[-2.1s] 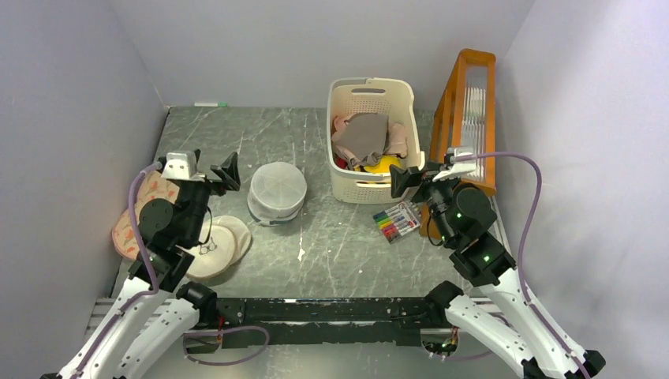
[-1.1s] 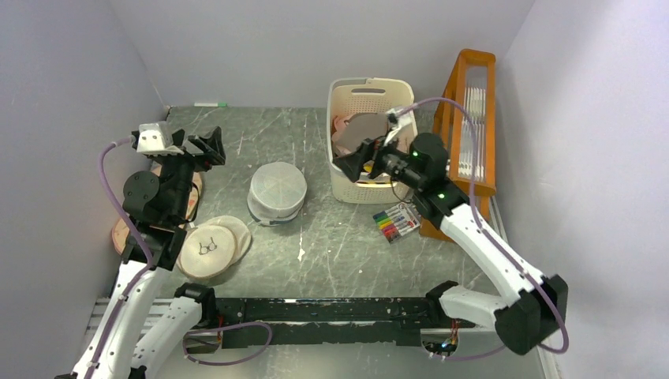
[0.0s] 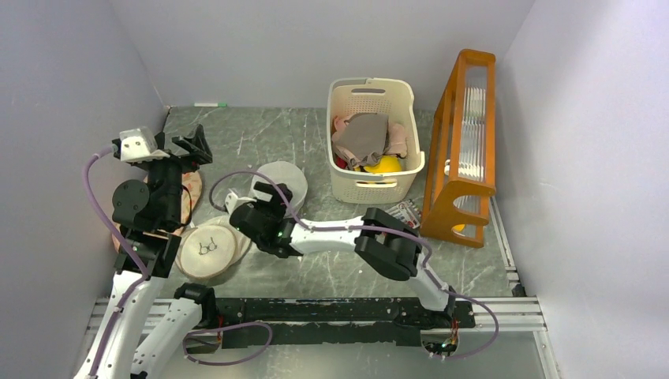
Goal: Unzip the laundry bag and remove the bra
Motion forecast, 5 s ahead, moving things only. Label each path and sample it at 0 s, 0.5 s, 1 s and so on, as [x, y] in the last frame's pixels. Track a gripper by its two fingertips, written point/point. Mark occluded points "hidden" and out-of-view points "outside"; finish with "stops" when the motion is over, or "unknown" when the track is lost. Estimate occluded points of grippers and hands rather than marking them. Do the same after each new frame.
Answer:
white mesh laundry bag: [278, 193] [278, 195] [273, 210] [278, 223] [299, 220] [316, 218] [326, 220] stops
robot's left gripper: [164, 131]/[200, 124] [163, 131]/[198, 124] [163, 131]/[199, 123] [165, 131]/[200, 123] [165, 131]/[200, 123] [169, 131]/[203, 123] [191, 129]/[223, 124] [248, 147]/[275, 147] [296, 183]/[322, 187] [338, 210]/[363, 227] [342, 213]/[350, 219]
robot's right gripper: [268, 208]/[281, 184] [273, 194]/[274, 192] [272, 185]/[273, 184] [281, 227]/[282, 227] [323, 220]/[323, 220] [350, 229]/[352, 229] [358, 217]/[375, 216] [363, 197]/[382, 194] [381, 190]/[401, 188] [396, 187]/[416, 187] [395, 189]/[414, 189]

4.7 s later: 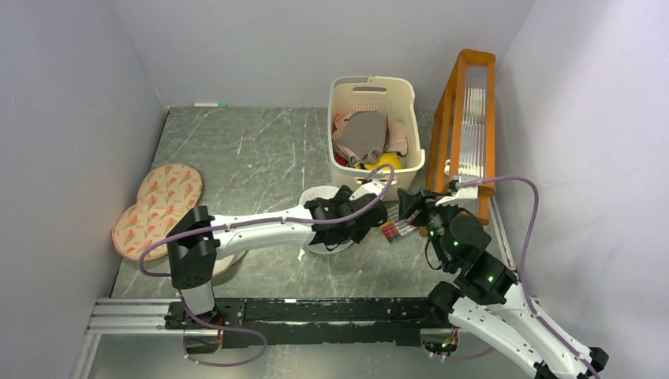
white mesh laundry bag: [327, 220] [322, 223] [318, 228] [315, 232] [314, 233] [315, 233] [315, 233] [316, 233] [317, 234] [317, 237] [317, 241]
robot's left gripper: [339, 212]/[358, 226] [334, 219]/[338, 222] [312, 211]/[313, 212] [309, 216]/[309, 216] [309, 217]/[309, 217] [310, 218]/[310, 218] [309, 218]/[309, 218] [310, 217]/[310, 218] [306, 214]/[314, 223] [309, 214]/[331, 225] [316, 222]/[328, 225]
robot's right gripper: [400, 187]/[419, 188] [380, 193]/[399, 190] [354, 201]/[371, 195] [325, 218]/[336, 207] [318, 217]/[323, 212] [318, 214]/[321, 210] [318, 212]/[318, 211] [330, 203]/[331, 203] [335, 200]/[335, 199] [331, 210]/[332, 209] [331, 215]/[331, 215]

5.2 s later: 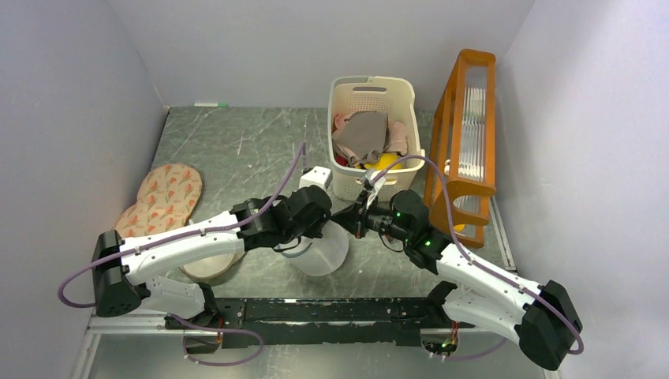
white mesh laundry bag: [317, 242] [319, 240] [307, 229] [308, 237] [311, 238] [311, 237] [301, 231] [298, 234] [300, 229] stops
robot's left gripper: [318, 220]/[324, 222] [320, 209]/[320, 209] [307, 211]/[307, 211] [305, 219]/[307, 223] [310, 205]/[318, 225] [316, 209]/[322, 224] [313, 210]/[313, 210] [309, 215]/[309, 215] [308, 211]/[309, 214] [305, 203]/[313, 219] [311, 210]/[312, 211]
robot's right gripper: [331, 216]/[331, 215] [332, 209]/[333, 209] [332, 201]/[333, 201] [332, 206]/[333, 206] [329, 209]/[330, 208] [328, 212]/[329, 211] [324, 213]/[325, 212] [324, 207]/[324, 206] [326, 200]/[326, 199] [324, 206]/[325, 206] [322, 209]/[322, 208]

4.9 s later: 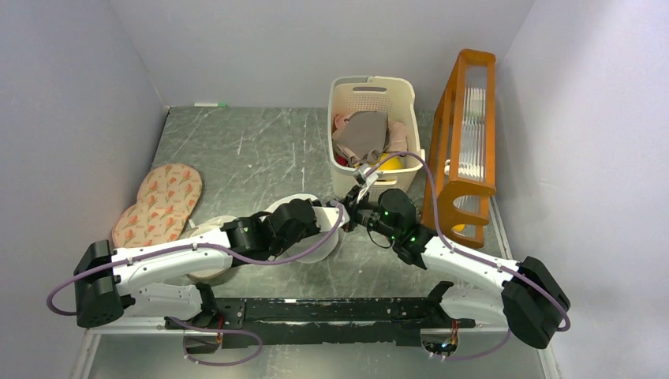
white mesh laundry bag: [303, 227] [306, 227] [309, 226] [312, 222] [312, 225] [308, 231] [308, 229] [302, 225] [287, 218] [281, 216] [277, 219]
black bra: hidden [303, 231] [304, 231] hidden hidden [303, 232] [309, 232] [305, 229] [296, 222] [294, 215] [293, 214]
robot's left gripper: [310, 208]/[312, 213] [310, 209]/[310, 209] [306, 209]/[306, 210] [305, 203]/[313, 218] [311, 204]/[313, 208] [305, 206]/[305, 206] [306, 211]/[306, 211] [300, 196]/[300, 196] [271, 175]/[271, 175] [258, 176]/[258, 176] [216, 167]/[242, 169]
robot's right gripper: [322, 209]/[322, 209] [325, 203]/[326, 203] [327, 195]/[328, 195] [328, 196]/[328, 196] [320, 204]/[321, 204] [321, 202]/[321, 201] [315, 196]/[315, 195] [317, 197]/[324, 190] [317, 216]/[335, 203] [318, 223]/[331, 214] [318, 216]/[331, 208]

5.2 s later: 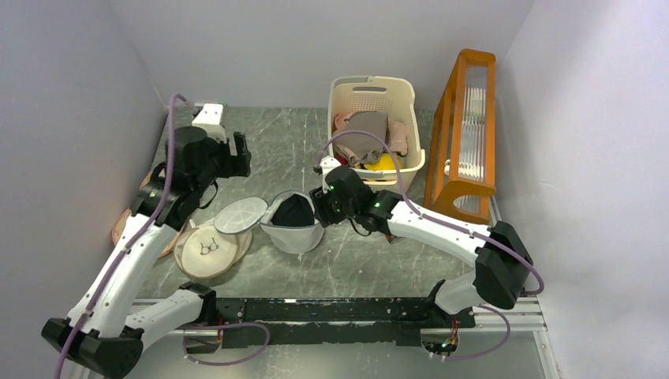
black bra: [293, 214] [291, 211] [291, 211] [291, 211] [291, 208] [290, 203] [290, 197] [321, 190] [369, 181] [378, 156] [383, 141]
robot's left gripper: [219, 151]/[250, 154] [222, 103]/[254, 110] [200, 121]/[236, 124] [198, 120]/[234, 122] [201, 120]/[235, 122] [201, 120]/[235, 122] [203, 121]/[237, 123] [205, 121]/[239, 123] [207, 121]/[240, 123] stops
robot's right gripper: [315, 215]/[328, 207] [299, 203]/[313, 195] [289, 200]/[297, 195] [295, 200]/[303, 195] [295, 196]/[296, 195] [291, 192]/[292, 191] [292, 176]/[292, 175] [326, 158]/[327, 157] [382, 137]/[383, 137] [392, 109]/[394, 109] [402, 88]/[403, 88]

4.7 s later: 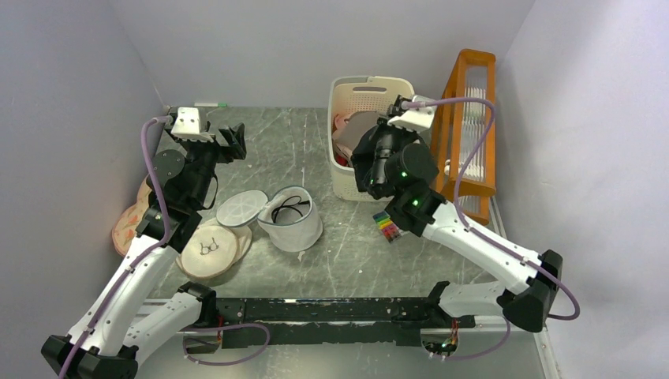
black bra: [380, 154] [384, 136] [379, 140] [374, 145] stops
robot's left gripper: [210, 122]/[243, 124] [211, 122]/[244, 124] [213, 122]/[245, 124] [214, 122]/[246, 125] [214, 122]/[247, 125] [215, 123]/[248, 125] [231, 126]/[263, 131] [242, 166]/[271, 171] [255, 208]/[278, 214] [267, 205]/[271, 206] [267, 198]/[278, 202]
robot's right gripper: [392, 104]/[394, 104] [405, 81]/[407, 81] [383, 97]/[384, 98] [354, 130]/[355, 131] [352, 138]/[356, 138] [358, 122]/[374, 122] [330, 147]/[345, 145] [327, 162]/[342, 158] [327, 166]/[343, 162] [323, 171]/[338, 166] [285, 195]/[300, 185]

